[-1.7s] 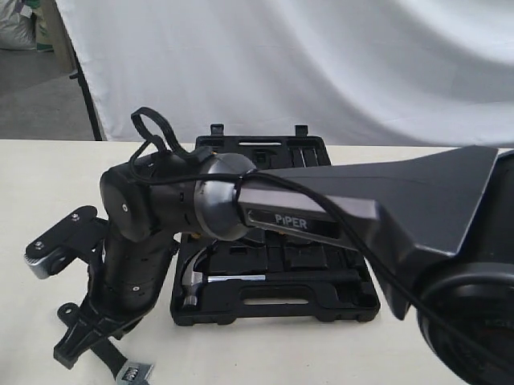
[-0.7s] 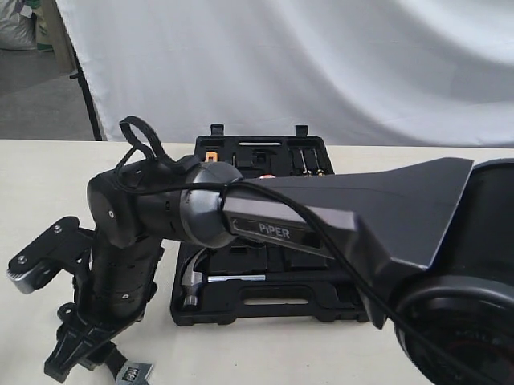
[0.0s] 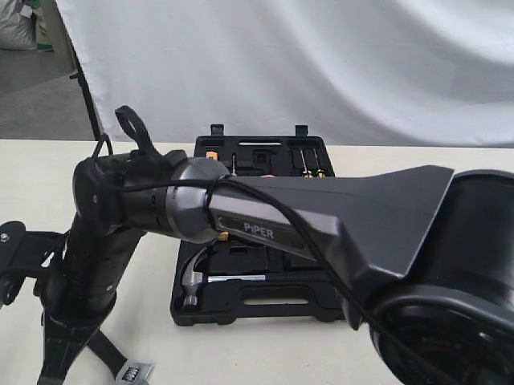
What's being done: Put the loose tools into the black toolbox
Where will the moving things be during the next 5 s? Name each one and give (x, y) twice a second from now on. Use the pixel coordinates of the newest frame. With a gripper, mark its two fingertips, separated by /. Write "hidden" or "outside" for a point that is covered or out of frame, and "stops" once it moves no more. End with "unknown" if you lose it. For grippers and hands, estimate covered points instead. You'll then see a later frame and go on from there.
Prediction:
adjustable wrench with black handle: (107, 351) (127, 340) (135, 335) (135, 335) (137, 336) (132, 338) (113, 342) (96, 350) (85, 353) (81, 354) (80, 355)
robot's right gripper: (58, 345)/(58, 344) (107, 332)/(107, 332) (109, 270)/(109, 270) (136, 321)/(126, 265) (160, 349)/(112, 318) (149, 356)/(96, 330) outside/(60, 371) outside outside (57, 372)/(57, 372) (68, 360)/(68, 360)

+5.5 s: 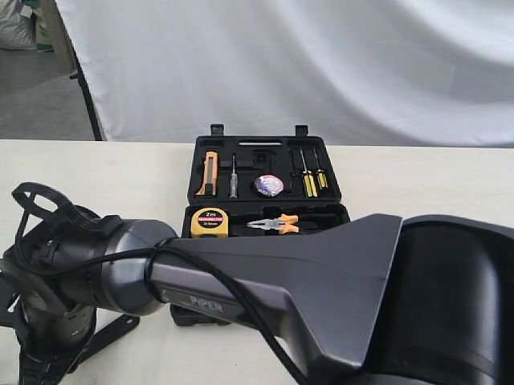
adjustable wrench with black handle: (80, 355) (80, 355) (79, 358) (83, 362) (94, 366) (94, 366) (94, 366) hidden (153, 359) (189, 334) (229, 311)
robot's right gripper: (48, 366)/(58, 338) outside/(27, 339) outside/(19, 367) outside/(18, 379) outside outside/(21, 355) outside outside outside (160, 352)/(183, 321) (233, 237)/(239, 232)

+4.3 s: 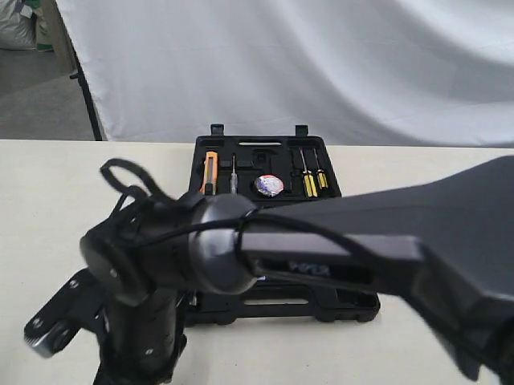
adjustable wrench with black handle: (173, 343) (213, 320) (253, 298) (277, 284) (277, 284) (282, 278) (290, 268) (288, 262) (285, 256) (284, 252) (284, 250)
robot's right gripper: outside/(150, 380) (220, 279)/(241, 259) (236, 226)/(236, 226) (239, 240)/(251, 231) (241, 264)/(274, 242) (253, 276)/(265, 267) (273, 255)/(275, 252) (259, 253)/(260, 250) (264, 250)/(264, 249) (266, 252)/(266, 252) (271, 258)/(274, 215)

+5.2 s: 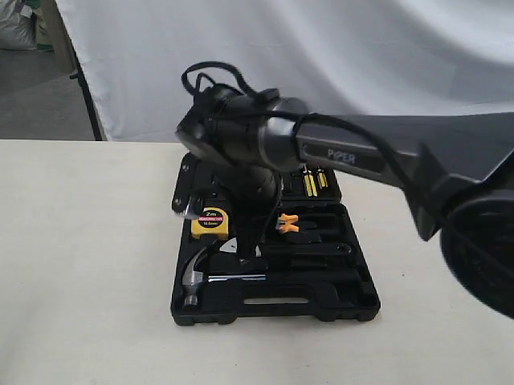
robot's right gripper: (269, 223)/(272, 203) (296, 229)/(296, 229) (312, 263)/(312, 263) (313, 245)/(313, 245) (309, 240)/(309, 240) (309, 243)/(309, 243) (301, 248)/(301, 248) (301, 208)/(301, 208) (324, 187)/(324, 187) (417, 262)/(417, 262) (506, 270)/(506, 270)

